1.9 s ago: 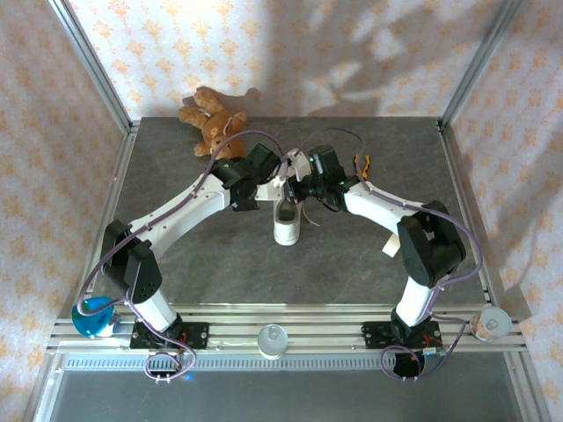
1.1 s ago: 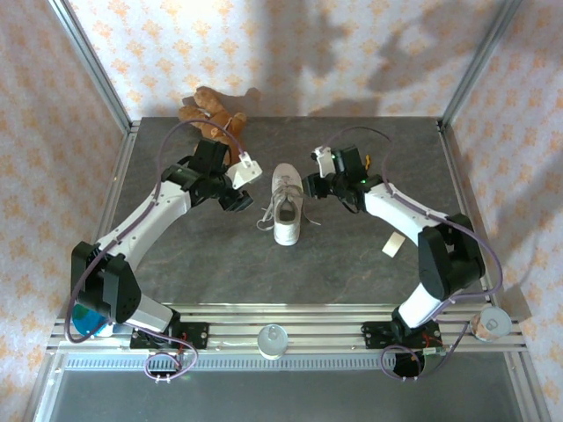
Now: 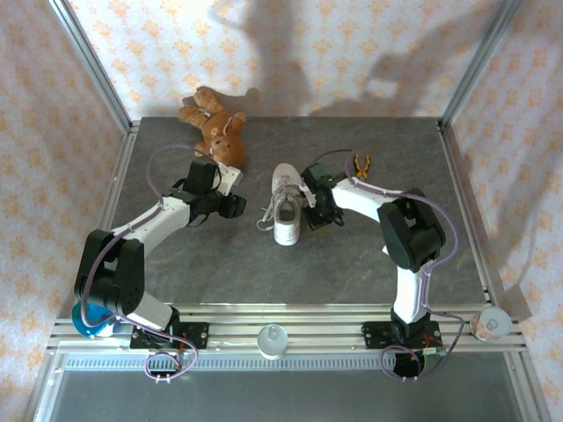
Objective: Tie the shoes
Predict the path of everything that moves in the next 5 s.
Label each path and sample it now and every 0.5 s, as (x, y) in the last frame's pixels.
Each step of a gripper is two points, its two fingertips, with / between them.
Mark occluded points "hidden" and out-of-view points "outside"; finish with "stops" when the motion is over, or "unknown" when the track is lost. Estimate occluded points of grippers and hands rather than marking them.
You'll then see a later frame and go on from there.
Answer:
robot's left gripper: (230, 198)/(243, 204) (231, 201)/(240, 212) (229, 173)/(237, 177) (251, 203)/(263, 200) (251, 208)/(261, 202) (257, 213)/(266, 207) (260, 213)/(268, 208) (247, 201)/(257, 197) (241, 209)/(251, 209) (253, 221)/(262, 221) (252, 224)/(252, 224)
robot's right gripper: (317, 223)/(318, 223) (343, 205)/(343, 205) (352, 197)/(352, 197) (354, 196)/(354, 196) (351, 200)/(352, 200) (350, 199)/(350, 199) (352, 197)/(352, 197) stops

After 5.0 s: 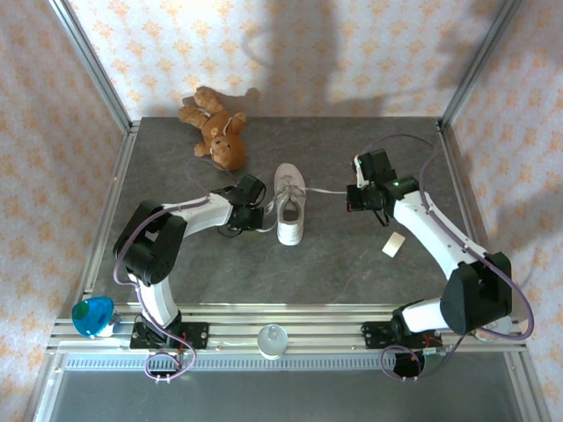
white shoelace: (288, 196) (286, 184) (287, 170) (291, 179) (291, 188) (291, 196) (289, 200) stops
robot's left gripper: (252, 223)/(252, 223) (210, 181)/(211, 181) (188, 153)/(188, 153) (184, 159)/(185, 159) (177, 190)/(177, 190) (188, 195)/(188, 195) (197, 197)/(210, 199) (256, 187)/(265, 197) (268, 186)/(276, 197) (268, 208)/(268, 208) (248, 201)/(254, 208)
robot's right gripper: (356, 198)/(356, 198) (372, 174)/(372, 174) (401, 157)/(401, 157) (430, 173)/(430, 173) (434, 188)/(434, 188) (403, 187)/(418, 188) (337, 203)/(353, 195) (314, 215)/(324, 201) (306, 209)/(314, 195) (306, 207)/(306, 207) (318, 194)/(318, 194)

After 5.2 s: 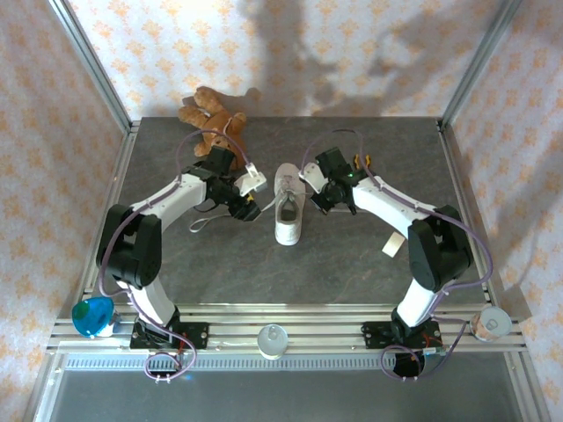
white shoelace: (287, 199) (287, 199) (282, 199) (276, 199) (281, 200) (279, 198) (278, 199) (276, 198) (272, 199) (274, 200) (278, 197)
robot's left gripper: (252, 200)/(259, 212) (267, 198)/(271, 210) (264, 210)/(264, 210) (241, 206)/(241, 206) (255, 198)/(255, 198) (255, 195)/(255, 195) (254, 199)/(254, 199) (245, 201)/(245, 201) (235, 201)/(235, 201) (238, 205)/(238, 205) (260, 186)/(260, 186)
robot's right gripper: (320, 197)/(320, 197) (320, 193)/(320, 193) (325, 195)/(325, 195) (335, 202)/(335, 202) (315, 213)/(324, 203) (302, 213)/(310, 201) (298, 207)/(298, 207) (313, 192)/(313, 192) (327, 196)/(327, 196) (320, 200)/(327, 196) (287, 195)/(298, 187)

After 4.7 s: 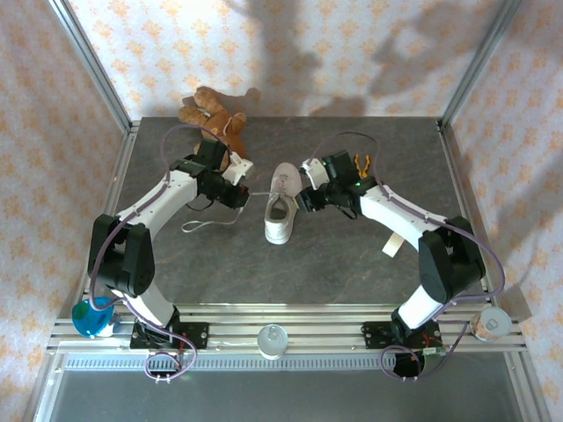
white shoelace: (276, 200) (280, 195) (280, 196) (280, 196) (280, 196) (280, 197) (283, 194) stops
robot's left gripper: (247, 200)/(247, 200) (274, 175)/(274, 175) (280, 175)/(281, 176) (264, 179)/(270, 185) (263, 185)/(270, 193) (265, 193)/(269, 197) (270, 163)/(270, 163) (281, 167)/(281, 167) (287, 170)/(287, 170) (289, 173)/(289, 173) (288, 175)/(288, 175)
robot's right gripper: (299, 200)/(309, 193) (282, 194)/(292, 185) (282, 184)/(282, 184) (281, 183)/(281, 183) (281, 183)/(281, 183) (283, 183)/(283, 182) (284, 180)/(292, 175) (326, 181)/(342, 184) (349, 196)/(366, 204) (338, 196)/(352, 206) (347, 204)/(347, 204)

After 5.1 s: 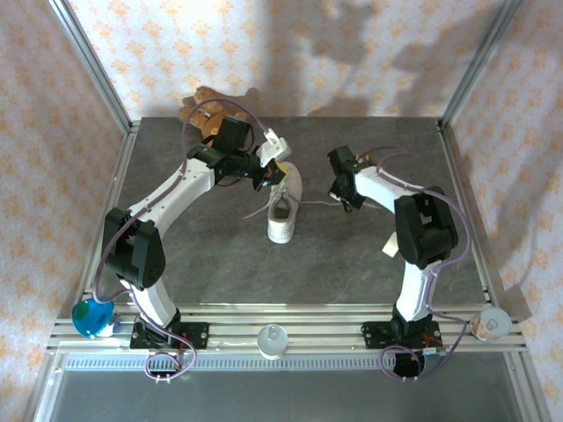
white shoelace: (287, 194) (282, 182) (280, 183) (283, 187) (280, 189) (279, 189) (278, 189) (276, 189) (272, 189) (271, 189) (278, 185)
robot's left gripper: (288, 175)/(288, 175) (285, 185)/(285, 185) (284, 187)/(284, 187) (281, 186)/(281, 186) (271, 185)/(271, 185) (266, 186)/(266, 186) (266, 186)/(266, 186) (262, 184)/(262, 184) (239, 184)/(239, 184) (230, 181)/(230, 181) (264, 165)/(264, 165)
robot's right gripper: (347, 198)/(347, 198) (314, 104)/(314, 104) (286, 150)/(287, 150) (314, 156)/(327, 164) (289, 178)/(298, 188) (291, 186)/(298, 195) (291, 191)/(291, 191) (306, 195)/(306, 195) (308, 197)/(308, 197) (308, 197)/(308, 197) (311, 171)/(323, 179)

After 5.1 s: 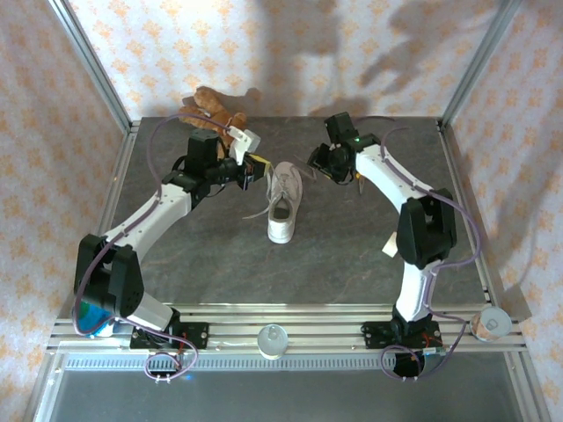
white shoelace: (280, 185) (280, 186) (279, 185) (279, 185) (279, 185) (277, 184) (270, 184) (262, 189) (259, 193) stops
robot's left gripper: (268, 164)/(268, 164) (273, 169)/(273, 169) (273, 171)/(273, 171) (272, 173)/(272, 173) (272, 174)/(272, 174) (273, 176)/(273, 176) (276, 190)/(276, 190) (274, 194)/(274, 194) (268, 176)/(268, 176) (272, 165)/(272, 165) (273, 164)/(273, 164)
robot's right gripper: (313, 166)/(326, 174) (302, 171)/(314, 180) (288, 171)/(297, 177) (291, 167)/(292, 168) (282, 162)/(292, 169) (285, 169)/(285, 169) (246, 142)/(246, 142) (227, 151)/(240, 155) (284, 145)/(298, 147) (270, 175)/(286, 169) (266, 182)/(282, 174)

